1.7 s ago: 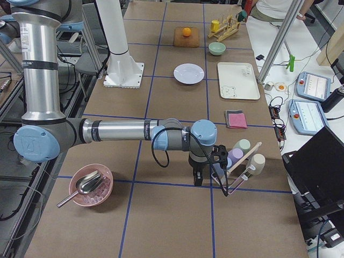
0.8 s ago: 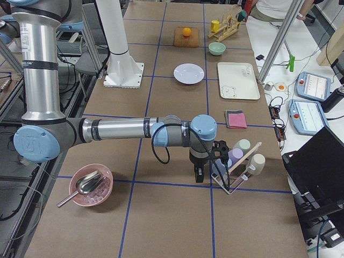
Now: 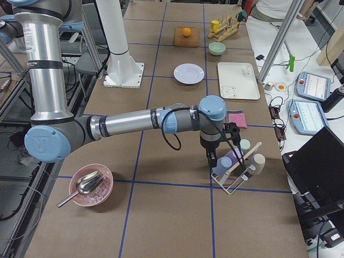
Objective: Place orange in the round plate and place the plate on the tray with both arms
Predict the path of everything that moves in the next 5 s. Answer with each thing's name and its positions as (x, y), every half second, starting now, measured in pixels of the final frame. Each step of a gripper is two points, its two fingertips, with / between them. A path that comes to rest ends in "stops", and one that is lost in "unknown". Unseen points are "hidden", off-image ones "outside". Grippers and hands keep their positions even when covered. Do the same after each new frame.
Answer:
orange: (187, 32) (187, 32) (187, 32) (187, 32) (187, 32) (187, 32) (186, 32) (186, 32) (187, 38) (188, 49) (189, 60)
robot's left gripper: outside outside (194, 9)/(193, 14) (190, 19)/(189, 25) (190, 25)/(188, 30) (190, 28)/(188, 33) (189, 28)/(187, 34) (187, 30)/(185, 35) (188, 30)/(186, 34) (191, 40)/(190, 45) (191, 58)/(191, 64)

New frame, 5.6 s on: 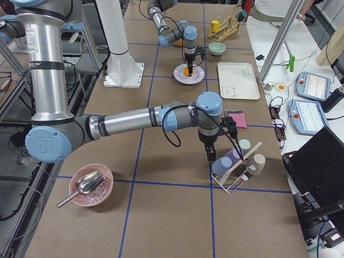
robot's left gripper: (190, 70)/(190, 76) (188, 72)/(189, 78) (192, 57)/(191, 64) (196, 24)/(193, 31) outside/(196, 4) outside outside stops
robot's right gripper: (205, 141)/(210, 159) (205, 141)/(210, 158) (205, 129)/(210, 146) (201, 108)/(203, 123) (194, 92)/(194, 105) (186, 78)/(182, 91) (182, 74)/(177, 86) (178, 74)/(174, 84) (179, 75)/(177, 81) (181, 77)/(178, 82) (184, 77)/(181, 82)

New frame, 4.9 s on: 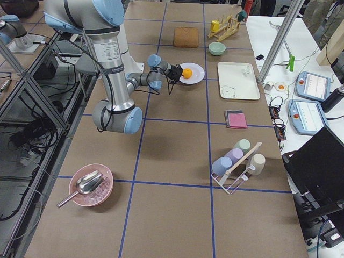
orange: (187, 73) (187, 73) (187, 73) (188, 72) (189, 71) (190, 70) (191, 69) (195, 70) (199, 70) (202, 68) (204, 66)
round white plate: (190, 73) (190, 73) (190, 72) (190, 72) (191, 71) (191, 70) (192, 69) (194, 71) (196, 71) (198, 68) (200, 66)
robot's right gripper: (183, 77)/(180, 82) (184, 78)/(182, 83) (186, 76)/(183, 81) (185, 78)/(183, 84) (186, 77)/(183, 82) (186, 76)/(185, 77) (188, 73)/(187, 73) (189, 75)/(189, 75) (190, 77)/(190, 78) (192, 75)/(192, 75) (196, 70)/(195, 71)

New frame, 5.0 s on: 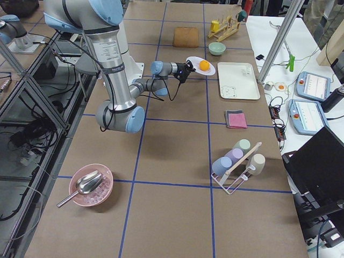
orange: (204, 66) (219, 68) (233, 71) (239, 74) hidden hidden hidden hidden (238, 77) stops
round white plate: (200, 66) (215, 69) (230, 72) (236, 75) (236, 76) stops
robot's right gripper: (196, 70)/(195, 71) (210, 70)/(210, 71) (225, 72)/(224, 73) (230, 73)/(230, 74) (228, 74)/(224, 80) (224, 73)/(219, 84) (230, 91)/(231, 103) (231, 125)/(237, 140) (210, 154)/(215, 173) (203, 161)/(207, 181) (203, 162)/(207, 181)

